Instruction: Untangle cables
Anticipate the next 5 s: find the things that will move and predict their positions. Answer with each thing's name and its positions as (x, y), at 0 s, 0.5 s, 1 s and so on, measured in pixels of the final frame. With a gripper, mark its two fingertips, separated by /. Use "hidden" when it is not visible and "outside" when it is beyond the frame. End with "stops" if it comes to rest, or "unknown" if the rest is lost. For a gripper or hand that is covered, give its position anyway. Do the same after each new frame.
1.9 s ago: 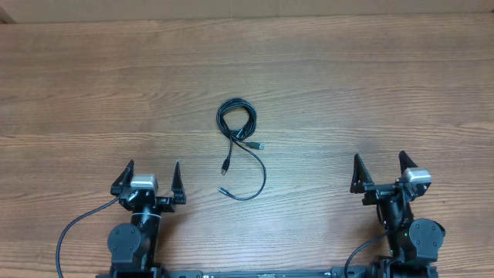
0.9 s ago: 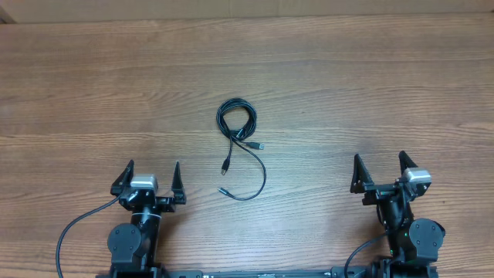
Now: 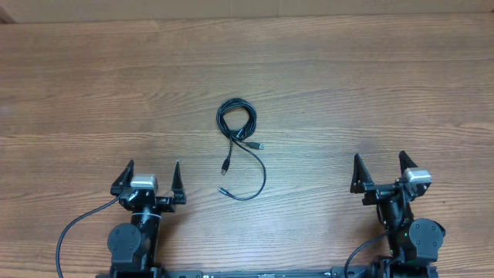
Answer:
black cable: (237, 124) (237, 124) (237, 124) (237, 124) (237, 124) (237, 124) (237, 124) (237, 124) (237, 124) (241, 119) (259, 97)
black cable: (236, 129) (236, 129) (236, 129) (236, 129) (236, 129) (236, 129) (236, 129) (236, 129) (236, 129) (240, 124) (257, 100)
black cable with silver plug: (242, 145) (242, 145) (242, 145) (242, 145) (242, 145) (242, 145) (242, 145) (242, 145) (242, 145) (244, 140) (257, 115)
robot's left gripper: (135, 162)/(176, 164) (135, 162)/(176, 164) (134, 161)/(176, 163) (135, 163)/(176, 164) (133, 160)/(175, 161) (142, 144)/(182, 144) (156, 125)/(193, 123) (190, 114)/(223, 113) (208, 123)/(237, 121) (228, 139)/(236, 138) (248, 112)/(248, 112)
robot's right gripper: (358, 156)/(399, 153) (358, 156)/(399, 153) (358, 156)/(399, 153) (360, 157)/(400, 155) (363, 148)/(403, 149) (361, 142)/(400, 146) (353, 133)/(390, 136) (350, 129)/(385, 131) (349, 129)/(384, 130) (349, 129)/(384, 130) (344, 129)/(378, 130)

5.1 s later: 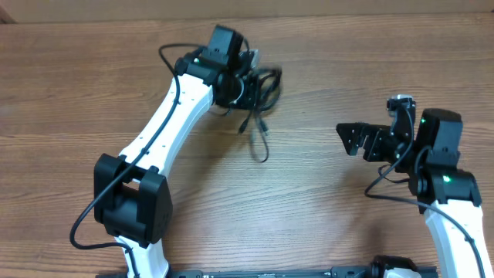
black cable: (263, 93) (311, 96) (343, 110) (298, 124) (288, 151) (288, 151) (288, 151) (288, 151) (289, 148) (292, 138) (299, 124)
black cable: (261, 96) (308, 101) (338, 107) (296, 120) (289, 144) (289, 144) (289, 144) (289, 144) (288, 140) (290, 130) (296, 118)
black cable with silver plug: (260, 110) (303, 118) (326, 113) (278, 135) (266, 148) (266, 148) (266, 148) (266, 148) (264, 146) (263, 142) (263, 137)
robot's left gripper: (260, 101)/(260, 101) (304, 112)/(304, 112) (325, 88)/(325, 88) (268, 65)/(284, 71) (252, 88)/(272, 94) (241, 126)/(265, 134) (270, 136)/(288, 152) (268, 130)/(287, 148) (276, 143)/(278, 145) (283, 128)/(283, 128) (297, 113)/(297, 113)
robot's right gripper: (339, 128)/(370, 128) (330, 116)/(352, 117) (346, 106)/(347, 106) (315, 102)/(317, 99) (322, 124)/(335, 131) (326, 155)/(344, 162) (308, 163)/(326, 165) (305, 162)/(322, 167) (304, 162)/(321, 168) (303, 159)/(320, 165) (309, 140)/(309, 140)

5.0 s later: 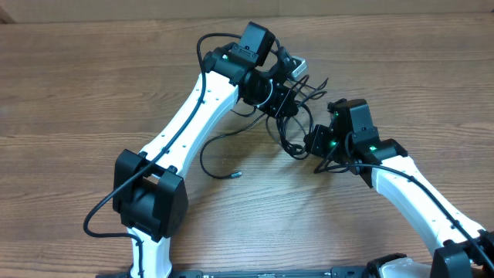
black cable: (299, 124) (304, 107) (309, 93) (332, 66) (382, 90) (432, 115) (470, 133) (460, 122) stops
black cable: (296, 118) (272, 97) (245, 104) (224, 99) (234, 109) (245, 119) (253, 126) (252, 118) stops
black cable with silver plug: (263, 137) (247, 126) (212, 120) (188, 135) (209, 135) (230, 136) (247, 136) stops
robot's left gripper: (297, 113)/(297, 113) (245, 77)/(245, 77) (218, 77)/(218, 77) (168, 90)/(168, 90) (156, 91)/(156, 90) (209, 69)/(209, 69) (236, 76)/(255, 78) (162, 89)/(187, 81) (150, 90)/(180, 79) stops
robot's right gripper: (309, 140)/(309, 140) (351, 136)/(351, 136) (361, 86)/(361, 86) (419, 31)/(419, 31) outside outside outside (359, 83)/(385, 91) (276, 108)/(302, 123) (265, 110)/(284, 128) (270, 118)/(270, 118)

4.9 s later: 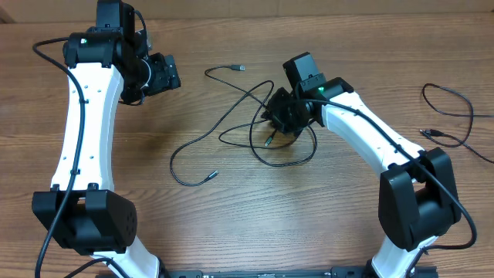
black cable: (252, 118) (264, 107) (311, 79) (367, 44) (448, 50) (452, 118) (452, 114) stops
black cable with silver plug: (247, 137) (249, 137) (259, 136) (268, 135) (269, 135) (269, 135) (269, 135) (269, 135) (274, 132) (359, 73) (472, 69)
robot's left gripper: (149, 93)/(179, 82) (150, 93)/(179, 83) (150, 94)/(179, 83) (150, 94)/(179, 83) (150, 94)/(179, 83) (154, 93)/(183, 83) (154, 93)/(185, 83) (153, 93)/(184, 83) (127, 115)/(165, 111) (126, 114)/(165, 110) (130, 108)/(168, 104)
robot's right gripper: (267, 118)/(270, 120) (284, 94)/(284, 94) (338, 7)/(338, 7) outside outside outside (387, 43)/(419, 56) (310, 99)/(333, 102) (308, 110)/(308, 110) (430, 21)/(430, 21) (466, 7)/(491, 29)

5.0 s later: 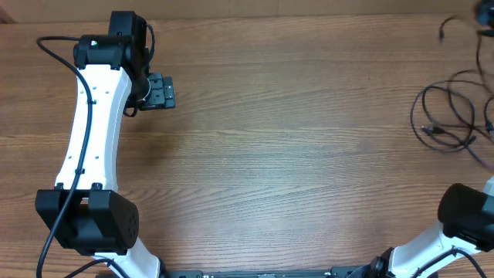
robot's left gripper: (130, 108)/(168, 104) (129, 102)/(168, 99) (120, 139)/(165, 135) (116, 155)/(161, 146) (113, 191)/(157, 178) (114, 194)/(158, 182) stops
robot's right gripper: (466, 7)/(491, 29) (359, 53)/(398, 59) (355, 82)/(394, 90) (370, 86)/(414, 92) (378, 119)/(425, 123) (372, 121)/(416, 126) (379, 99)/(426, 102) (382, 134)/(430, 133) (377, 146)/(423, 145) (362, 155)/(404, 154) (362, 155)/(404, 154)

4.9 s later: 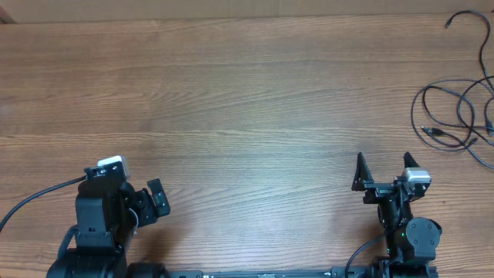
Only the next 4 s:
robot's left gripper: (114, 195)/(158, 183) (114, 195)/(158, 183) (119, 173)/(161, 165) (120, 152)/(166, 152) (135, 162)/(177, 164) stops

